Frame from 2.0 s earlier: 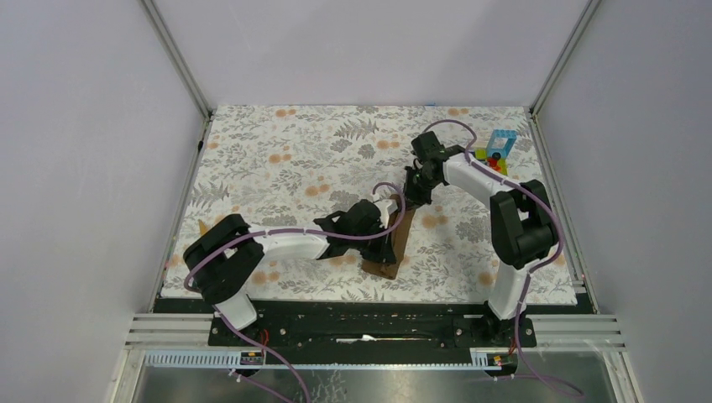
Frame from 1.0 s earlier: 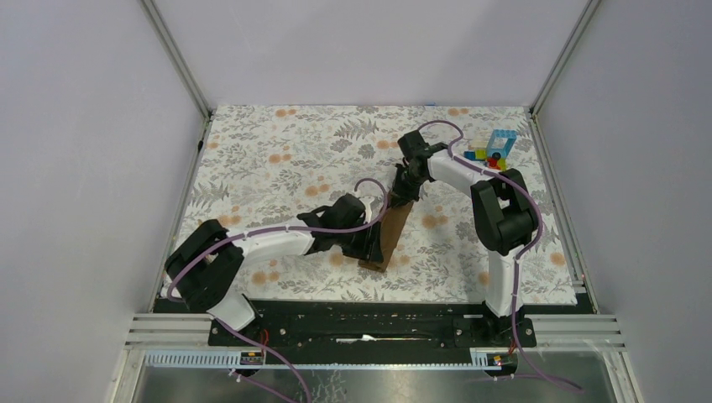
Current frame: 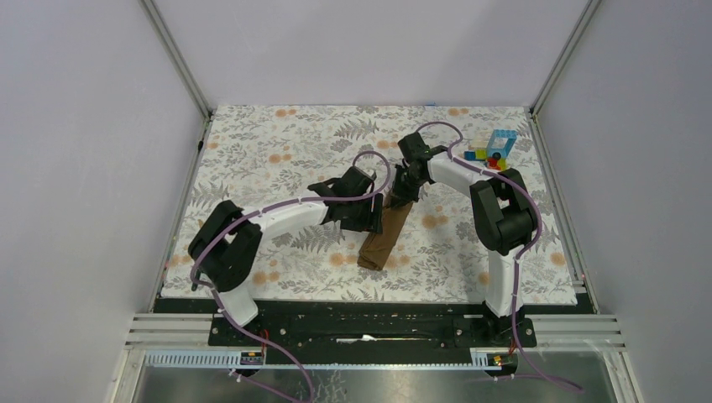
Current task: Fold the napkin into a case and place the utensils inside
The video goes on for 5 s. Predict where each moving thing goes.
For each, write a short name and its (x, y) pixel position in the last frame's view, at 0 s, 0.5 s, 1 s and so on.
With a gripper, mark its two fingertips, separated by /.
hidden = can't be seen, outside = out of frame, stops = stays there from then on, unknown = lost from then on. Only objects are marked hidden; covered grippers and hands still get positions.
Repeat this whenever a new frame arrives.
brown napkin: (385, 232) (385, 232) (385, 235) (386, 239) (388, 244) stops
robot's left gripper: (363, 230)/(382, 232) (370, 235)/(377, 236) (371, 242)/(375, 241) (378, 254)/(380, 253) stops
robot's right gripper: (390, 207)/(390, 207) (386, 204)/(395, 207) (392, 210)/(417, 214) (380, 211)/(397, 217) (382, 201)/(403, 202) (378, 211)/(390, 211) (375, 214)/(386, 213) (374, 211)/(384, 209) (375, 212)/(382, 211) (374, 211)/(383, 209) (380, 211)/(380, 211)

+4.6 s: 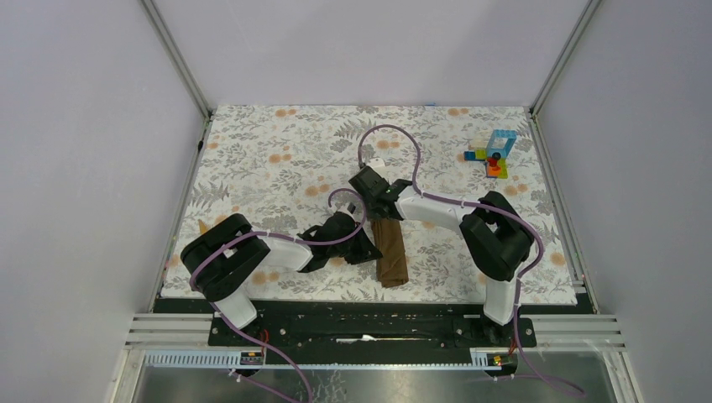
robot's left gripper: (380, 255)/(381, 255) (378, 255)/(383, 253) (351, 230)/(365, 223) (364, 214)/(371, 213) (366, 220)/(374, 220) stops
robot's right gripper: (374, 212)/(383, 210) (379, 212)/(379, 212) (378, 215)/(378, 215) (378, 215)/(378, 215) (381, 212)/(381, 212) (380, 212)/(380, 212) (380, 212)/(380, 212) (380, 213)/(380, 213) (379, 214)/(379, 214) (376, 223)/(376, 223) (373, 226)/(373, 226)

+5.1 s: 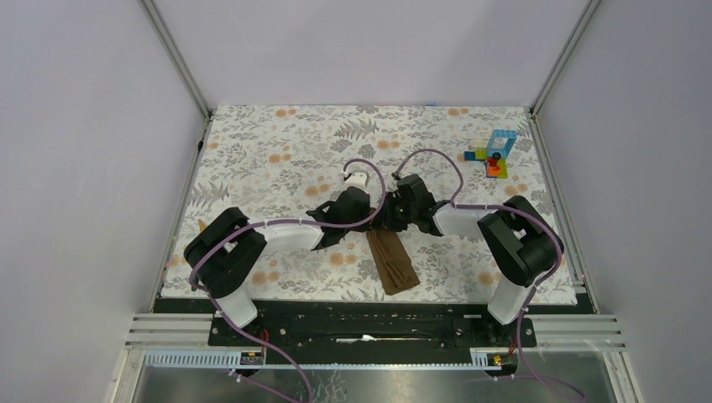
robot's left gripper: (370, 218)/(370, 218) (369, 219)/(369, 219) (369, 219)/(369, 219) (366, 219)/(366, 219) (367, 221)/(367, 221) (365, 222)/(365, 222) (361, 225)/(361, 225) (361, 225)/(361, 225) (362, 224)/(362, 224) (358, 228)/(358, 228) (358, 229)/(358, 229)
robot's right gripper: (371, 225)/(375, 226) (374, 219)/(379, 220) (370, 224)/(371, 224) (369, 225)/(374, 226) (371, 220)/(371, 220) (362, 223)/(362, 223) (369, 222)/(373, 223) (368, 222)/(368, 222) (358, 226)/(360, 227) (366, 230)/(366, 230) (352, 230)/(353, 230)

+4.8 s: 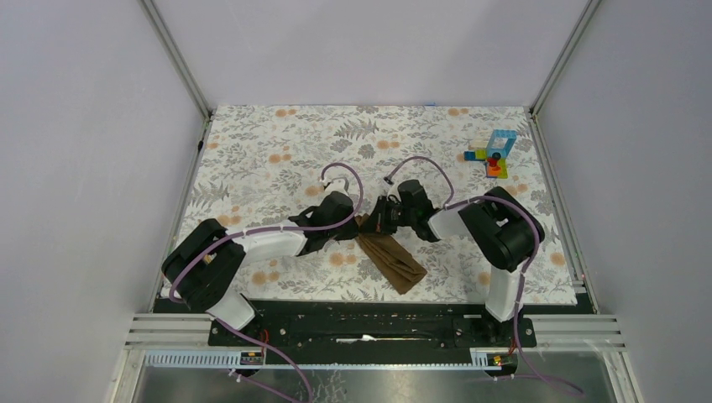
brown napkin: (390, 254) (390, 254) (390, 254) (388, 254) (387, 254) (381, 252) stops
robot's left gripper: (359, 228)/(359, 228) (357, 228)/(357, 228) (356, 229)/(356, 229) (356, 229)/(356, 229) (355, 229)/(355, 229) (347, 230)/(358, 227) (333, 235)/(336, 234) (337, 235)/(339, 235) (330, 238)/(333, 237) (347, 232)/(347, 232) (349, 229)/(355, 227)
robot's right gripper: (359, 229)/(359, 229) (361, 226)/(364, 228) (361, 227)/(361, 227) (355, 231)/(355, 231) (355, 230)/(355, 230) (346, 231)/(346, 231) (347, 231)/(347, 231) (341, 231)/(342, 231) (348, 234)/(353, 234) (361, 235)/(361, 235) (366, 244)/(379, 241)

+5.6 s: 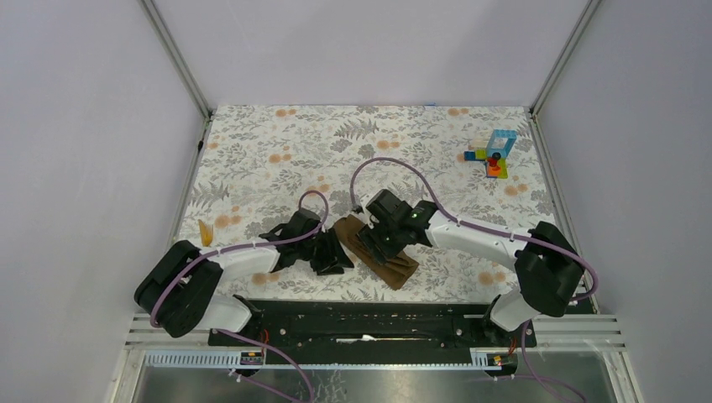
robot's left gripper: (344, 271)/(354, 265) (356, 269)/(364, 259) (363, 261)/(366, 256) (364, 259)/(365, 258) (366, 258)/(366, 258) (363, 258)/(363, 257) (347, 253)/(349, 251) (365, 243)/(365, 243) stops
robot's right gripper: (374, 261)/(389, 247) (374, 265)/(388, 249) (377, 261)/(387, 249) (381, 258)/(386, 251) (377, 260)/(377, 260) (372, 264)/(373, 263) (370, 263)/(372, 262) (369, 266)/(377, 261) (358, 251)/(373, 248) (377, 271)/(393, 265) (361, 273)/(373, 254)

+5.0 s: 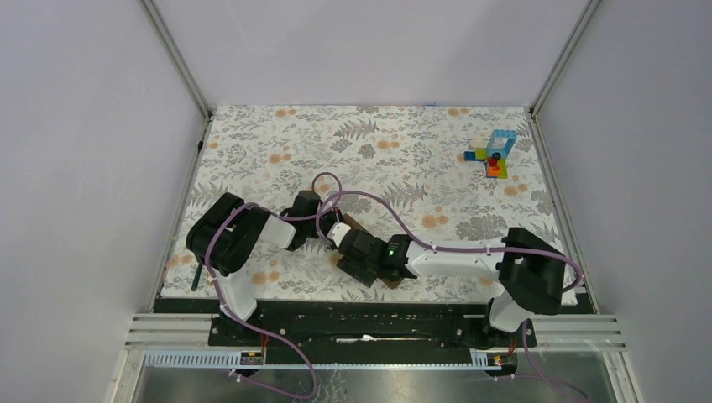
brown napkin: (370, 252) (369, 250) (362, 250) (354, 252) (368, 244) (372, 245) (373, 244) (376, 242) (375, 234) (367, 229) (358, 224)
robot's left gripper: (363, 243)/(363, 243) (363, 243)/(363, 243) (360, 241)/(362, 239) (323, 162)/(334, 155) (322, 204)/(334, 195) (356, 223)/(366, 216) (359, 221)/(367, 216) (360, 206)/(371, 201) (341, 211)/(354, 205) (336, 213)/(360, 207) (334, 240)/(359, 234)
robot's right gripper: (362, 273)/(374, 255) (368, 270)/(376, 256) (374, 259)/(374, 259) (359, 256)/(359, 256) (373, 250)/(373, 250) (385, 218)/(399, 220) (394, 265)/(401, 265) (382, 252)/(393, 252) (395, 251)/(411, 249) (398, 242)/(421, 239) (408, 252)/(422, 256)

